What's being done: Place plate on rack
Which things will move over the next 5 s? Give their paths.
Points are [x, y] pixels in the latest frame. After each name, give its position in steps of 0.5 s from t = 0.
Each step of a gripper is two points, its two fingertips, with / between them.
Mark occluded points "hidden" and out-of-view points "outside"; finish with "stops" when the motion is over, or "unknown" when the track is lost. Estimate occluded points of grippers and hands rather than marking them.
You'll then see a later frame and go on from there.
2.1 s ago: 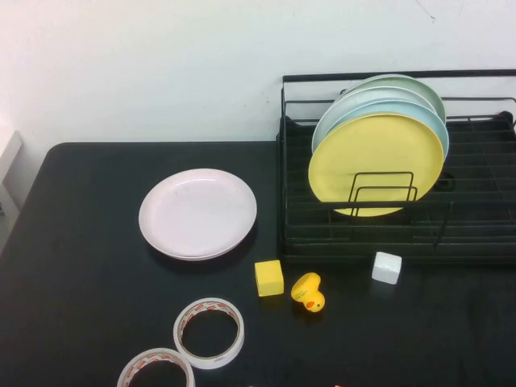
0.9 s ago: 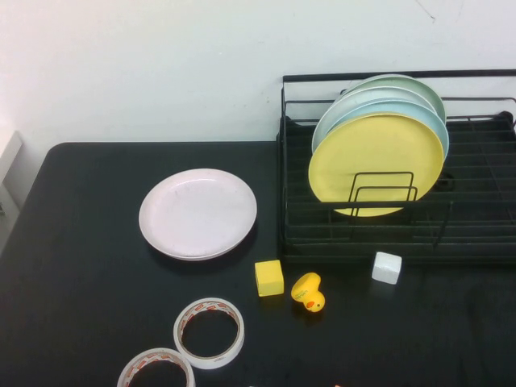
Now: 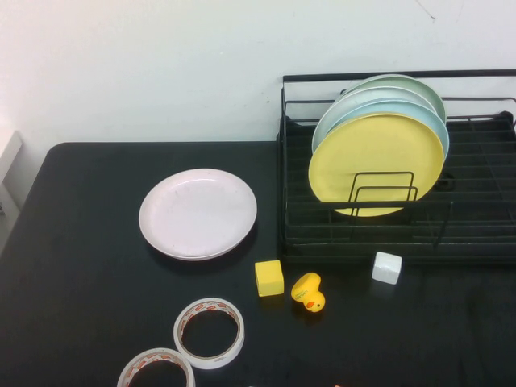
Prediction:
pale pink plate: [198, 214] [198, 214] [198, 214] [198, 214] [198, 214] [198, 214] [198, 214] [198, 214] [201, 216] [208, 201] [224, 177]
robot's left gripper: outside outside outside outside [45, 210]/[47, 210] [103, 216]/[143, 210] [131, 226]/[160, 220] [139, 235]/[166, 227] [154, 235]/[157, 234] [146, 219]/[146, 219] [150, 158]/[150, 158]

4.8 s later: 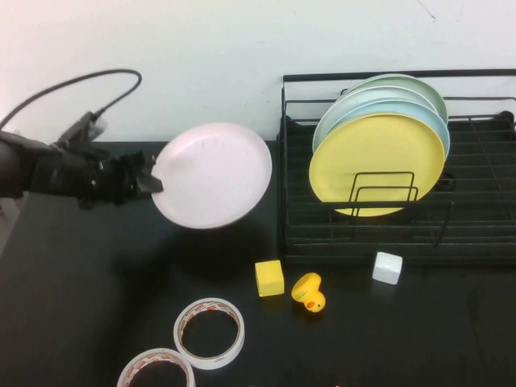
pale pink plate: [211, 176] [242, 178] [273, 180] [299, 220] [325, 270] [331, 286] [332, 265] [360, 188] [397, 113] [397, 134] [401, 134]
robot's left gripper: [157, 187]/[157, 187] [141, 98]/[141, 98] [172, 125]/[172, 125] [242, 209]/[242, 209] [251, 214]/[251, 214] [251, 214]/[251, 214] [232, 200]/[250, 216] [147, 158]/[183, 168] [7, 183]/[8, 183] [3, 216]/[3, 216] [2, 216]/[2, 216]
robot's right gripper: outside outside outside outside [425, 240]/[433, 203] [383, 262]/[390, 242] [382, 240]/[385, 234] [413, 148]/[416, 140] [433, 84]/[437, 74] [430, 104]/[433, 95] [431, 109]/[435, 100]

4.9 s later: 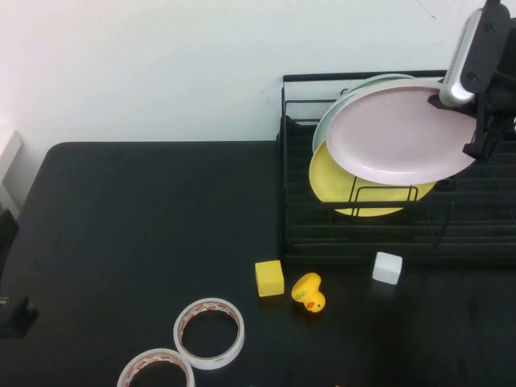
pale pink plate: [402, 132] [398, 140] [390, 167] [384, 188] [384, 188] [383, 186] [382, 181] stops
robot's left gripper: [2, 216]/[2, 216] [2, 216]/[2, 216] [2, 216]/[2, 216] outside stops
robot's right gripper: [435, 106]/[438, 98] [428, 116]/[431, 108] [419, 107]/[438, 78] outside [452, 136]/[452, 136] [419, 195]/[419, 195] [415, 134]/[415, 134] [431, 68]/[431, 68] outside outside outside

